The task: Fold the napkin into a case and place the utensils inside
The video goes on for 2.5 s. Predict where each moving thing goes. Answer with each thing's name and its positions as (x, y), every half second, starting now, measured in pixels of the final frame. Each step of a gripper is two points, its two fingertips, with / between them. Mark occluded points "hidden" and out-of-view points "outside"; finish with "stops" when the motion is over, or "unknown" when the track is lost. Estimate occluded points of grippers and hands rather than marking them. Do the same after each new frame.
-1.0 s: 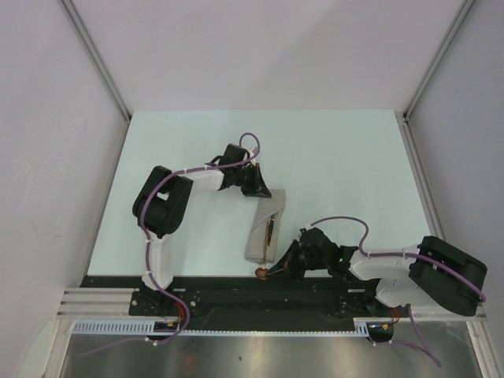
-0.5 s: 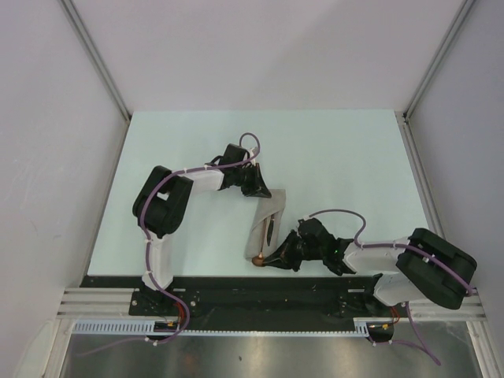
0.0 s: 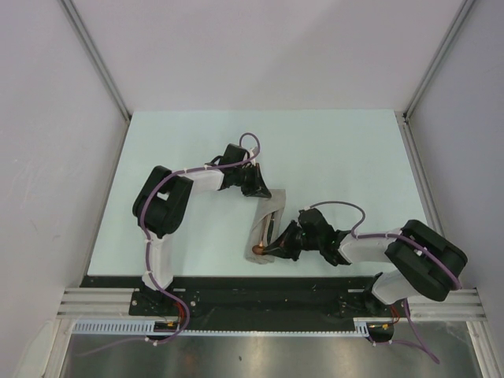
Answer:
robot's left gripper: (271, 196)/(271, 196) (271, 196)/(271, 196) (271, 193)/(272, 193) (271, 193)/(272, 193) (268, 185)/(276, 183) (236, 193)/(250, 199)
robot's right gripper: (264, 251)/(264, 251) (264, 248)/(264, 248) (265, 244)/(265, 244) (264, 240)/(264, 241) (260, 233)/(268, 244) (281, 217)/(301, 220)

